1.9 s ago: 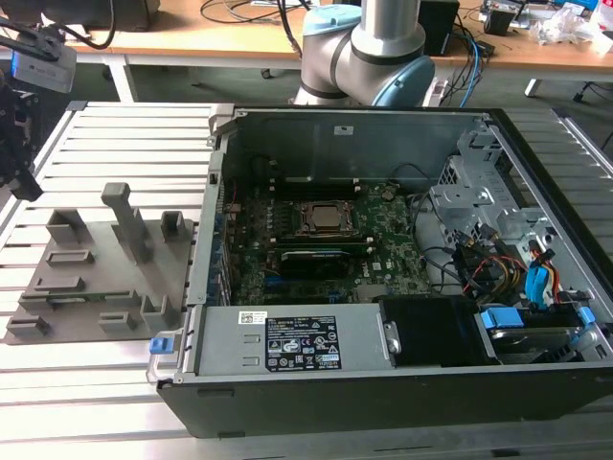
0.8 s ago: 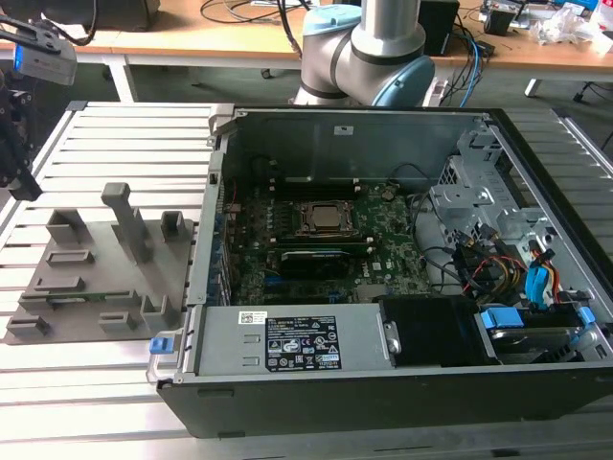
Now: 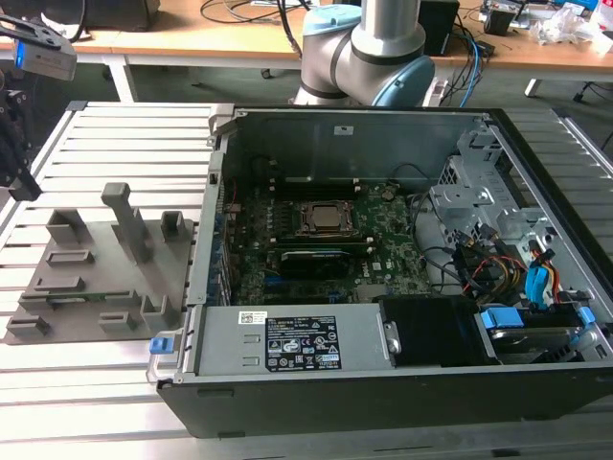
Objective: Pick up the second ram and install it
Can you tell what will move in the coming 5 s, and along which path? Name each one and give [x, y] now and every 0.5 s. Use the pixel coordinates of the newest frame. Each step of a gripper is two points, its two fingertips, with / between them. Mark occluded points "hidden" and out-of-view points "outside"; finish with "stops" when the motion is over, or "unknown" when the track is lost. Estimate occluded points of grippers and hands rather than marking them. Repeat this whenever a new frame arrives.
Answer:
gripper: [33, 216]/[32, 216] [32, 216]/[32, 216] [36, 209]/[29, 223] [37, 211]/[31, 225] [41, 217]/[35, 231] [43, 220]/[37, 234] [45, 223]/[39, 237] [47, 226]/[41, 240] [48, 228]/[43, 242] stops

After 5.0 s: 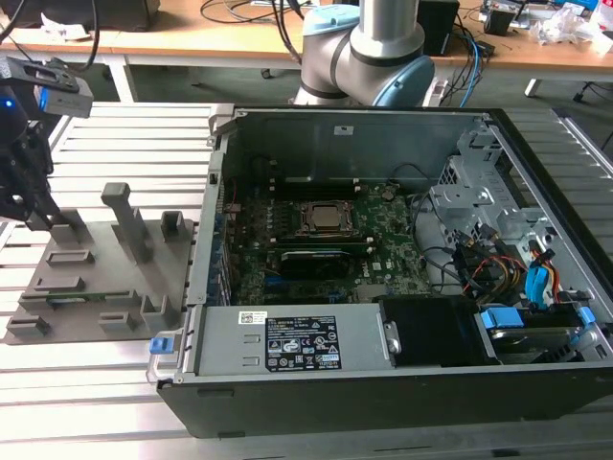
gripper: [51, 232]/[45, 246] [52, 234]/[47, 248] [54, 237]/[49, 250] [55, 238]/[50, 252] [57, 241]/[52, 255] [59, 244]/[54, 258] [61, 248]/[56, 261] [65, 253]/[60, 266] [66, 255]/[61, 268] [68, 257]/[63, 271] [69, 260]/[65, 273]

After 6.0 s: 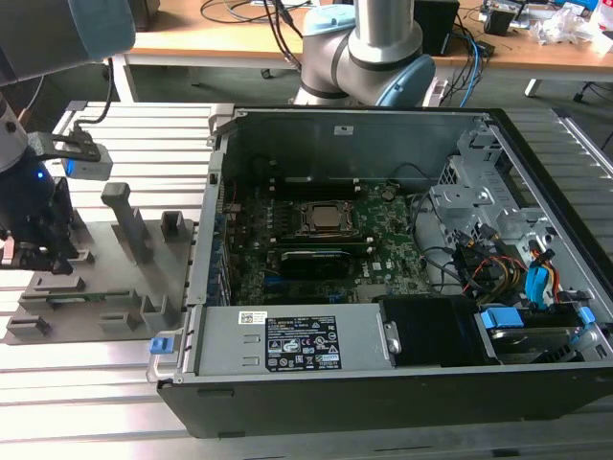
gripper: [71, 267]/[67, 281] [69, 287]/[64, 301] [74, 295]/[70, 309] [77, 299]/[72, 313] [83, 304]/[78, 317] [85, 304]/[80, 318] [85, 305]/[81, 319] [84, 310]/[83, 313] stops

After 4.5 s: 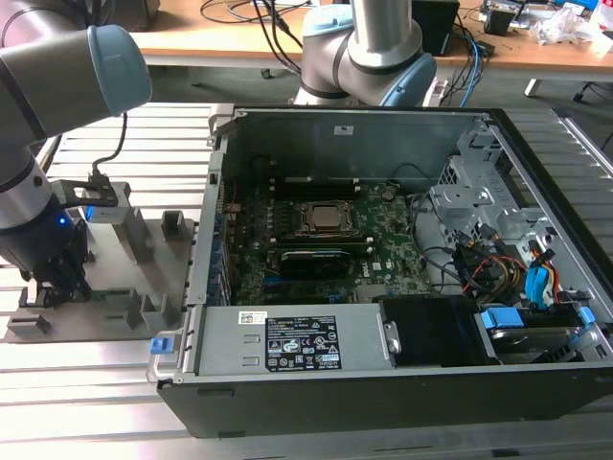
green RAM stick: [77, 297] [75, 294] [73, 292] [72, 289] [70, 287] [68, 283] [65, 280] [61, 275] [58, 270] [54, 264] [50, 258]
gripper: [84, 311]/[83, 313] [84, 311]/[83, 313] [81, 307]/[80, 310] [79, 305]/[78, 307] [77, 302]/[76, 304] [75, 299]/[74, 302] [72, 296]/[71, 298] [69, 291]/[68, 294] [66, 287]/[65, 290] [61, 281]/[60, 284] [57, 276]/[56, 278]

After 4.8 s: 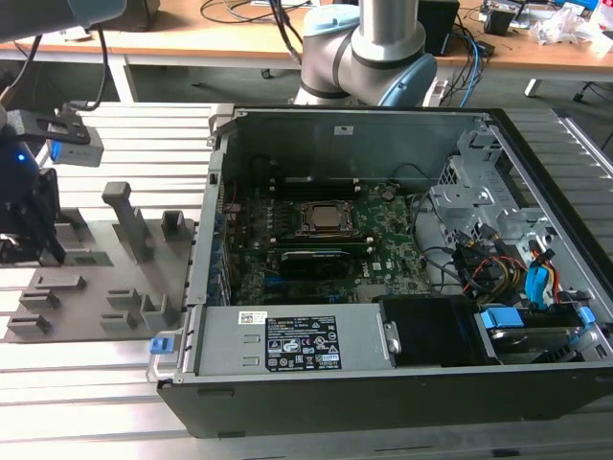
green RAM stick: [51, 260] [48, 256] [45, 252] [42, 247] [38, 244] [35, 239] [33, 236] [30, 232] [27, 227] [24, 223] [22, 219]
gripper: [58, 277]/[57, 280] [55, 273]/[54, 276] [53, 270]/[52, 272] [50, 265]/[49, 268] [47, 261]/[46, 264] [44, 257]/[42, 260] [41, 254]/[40, 256] [39, 250]/[37, 253] [35, 245]/[33, 248] [32, 242]/[31, 245] [31, 240]/[30, 243]

